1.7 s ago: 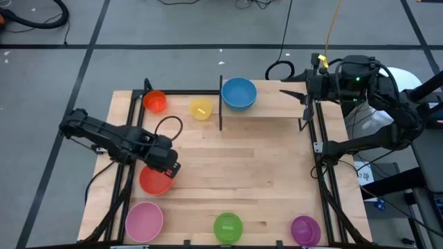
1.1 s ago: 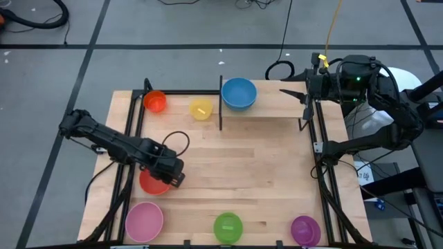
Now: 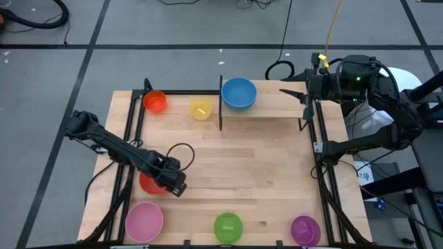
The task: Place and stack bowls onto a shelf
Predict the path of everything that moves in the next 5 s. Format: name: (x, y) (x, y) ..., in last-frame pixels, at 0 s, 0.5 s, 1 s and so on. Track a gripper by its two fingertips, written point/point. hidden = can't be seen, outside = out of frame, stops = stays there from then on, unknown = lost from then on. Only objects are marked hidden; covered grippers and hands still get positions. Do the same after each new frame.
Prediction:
red bowl: (156, 179) (157, 176) (158, 173) (163, 140) (181, 109) (200, 81) (219, 72) (234, 77) (235, 85) stops
robot's left gripper: (169, 185)/(173, 188) (170, 187)/(173, 189) (172, 185)/(173, 185) (177, 151)/(177, 151) (193, 120)/(193, 120) (206, 94)/(206, 94) (226, 85)/(226, 85) (236, 98)/(236, 98) (236, 104)/(236, 104) stops
robot's right gripper: (280, 90)/(282, 82) (280, 90)/(282, 82) (280, 90)/(282, 82) (287, 88)/(288, 80) (299, 88)/(301, 80) (300, 91)/(301, 83) (297, 93)/(298, 85) stops

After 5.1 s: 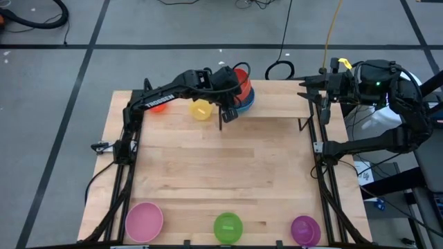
red bowl: (235, 86) (234, 87) (234, 88) (235, 90) (236, 91) (237, 91) (237, 91) (237, 92) (237, 94) stops
robot's left gripper: (234, 99)/(235, 102) (232, 98)/(233, 100) (233, 100)/(234, 103) (236, 103)/(237, 106) (237, 100)/(238, 102) (237, 100)/(238, 103) (240, 100)/(241, 103) (240, 101)/(240, 102) (239, 99)/(241, 104) (235, 90)/(237, 96) (216, 75)/(219, 81)
robot's right gripper: (297, 94)/(298, 86) (297, 94)/(299, 86) (297, 94)/(298, 86) (298, 94)/(299, 86) (302, 93)/(304, 86) (303, 93)/(305, 85) (303, 93)/(305, 85) (303, 93)/(305, 85) (304, 93)/(306, 85) (301, 93)/(303, 86) (265, 90)/(267, 83)

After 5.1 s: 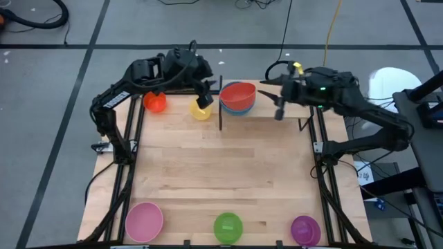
robot's left gripper: (213, 76)/(216, 82) (207, 78)/(210, 84) (205, 76)/(208, 82) (204, 76)/(207, 82) (204, 76)/(207, 82) (197, 96)/(200, 101) (194, 122)/(197, 127) (182, 164)/(184, 166) (168, 186)/(169, 188) (165, 196)/(166, 197) (157, 210)/(161, 212)
robot's right gripper: (259, 90)/(261, 82) (244, 94)/(246, 88) (244, 100)/(245, 94) (245, 100)/(246, 95) (242, 106)/(242, 100) (267, 104)/(268, 97) (285, 111)/(285, 105) (288, 113)/(288, 106) (289, 111)/(289, 104) (291, 108)/(291, 101) (291, 108)/(292, 101)

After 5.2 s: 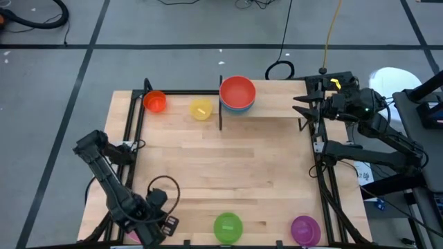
pink bowl: (144, 222) (144, 222) (144, 222) (144, 222) (145, 222) (144, 222) (154, 194) (172, 147) (182, 94) (197, 69) (219, 72)
robot's left gripper: (159, 219)/(163, 221) (163, 231)/(166, 233) (158, 229)/(162, 231) (158, 229)/(161, 231) (161, 229)/(164, 231) (160, 230)/(161, 230) (170, 208)/(170, 208) (185, 156)/(185, 156) (189, 99)/(189, 99) (205, 87)/(205, 87) (222, 90)/(222, 90)
robot's right gripper: (293, 106)/(293, 99) (293, 106)/(293, 99) (293, 106)/(293, 99) (293, 106)/(293, 98) (293, 106)/(293, 98) (293, 105)/(293, 98) (293, 103)/(294, 96) (293, 103)/(294, 96) (293, 100)/(294, 94) (288, 96)/(289, 90) (287, 94)/(289, 88)

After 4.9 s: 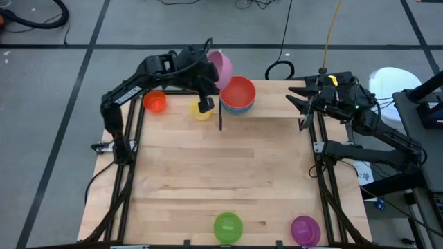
pink bowl: (217, 71) (227, 80) (231, 88) (232, 87) (232, 84) (234, 84) (235, 86) stops
robot's left gripper: (219, 90)/(219, 90) (228, 98)/(228, 98) (229, 106)/(229, 107) (231, 100)/(231, 102) (231, 101)/(232, 102) (231, 99)/(232, 103) (233, 96)/(233, 101) (234, 97)/(234, 98) (234, 96)/(234, 99) (235, 93)/(236, 98) (236, 91)/(236, 95)

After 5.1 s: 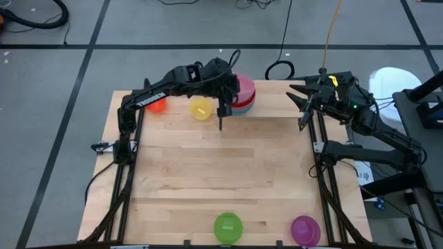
robot's left gripper: (237, 90)/(237, 95) (238, 83)/(239, 88) (218, 66)/(219, 71) (205, 70)/(207, 74) (203, 73)/(205, 77) (203, 73)/(205, 77) (202, 74)/(204, 78) stops
robot's right gripper: (287, 92)/(290, 86) (283, 94)/(285, 88) (254, 97)/(255, 91) (239, 100)/(240, 95) (235, 104)/(235, 98) (237, 98)/(237, 92) (232, 101)/(233, 95) (237, 95)/(237, 89) (228, 89)/(228, 83) (219, 90)/(219, 85) (230, 93)/(229, 88)

